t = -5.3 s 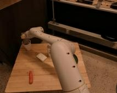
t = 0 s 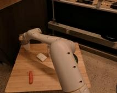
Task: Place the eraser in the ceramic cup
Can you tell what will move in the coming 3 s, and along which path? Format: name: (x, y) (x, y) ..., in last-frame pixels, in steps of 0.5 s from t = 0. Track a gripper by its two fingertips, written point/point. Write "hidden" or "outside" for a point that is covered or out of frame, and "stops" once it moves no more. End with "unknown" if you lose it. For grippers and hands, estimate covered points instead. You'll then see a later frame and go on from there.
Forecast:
robot's right gripper: (23, 38)/(18, 40) (23, 38)/(18, 40) (23, 37)/(21, 38) (23, 37)/(22, 37) (25, 37)/(18, 38) (25, 37)/(17, 39) (25, 37)/(17, 39)

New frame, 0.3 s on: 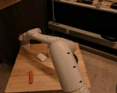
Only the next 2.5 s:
robot's right gripper: (23, 38)/(18, 40) (22, 38)/(20, 39) (23, 37)/(22, 37) (24, 37)/(19, 38) (26, 36)/(18, 38) (26, 37)/(17, 39)

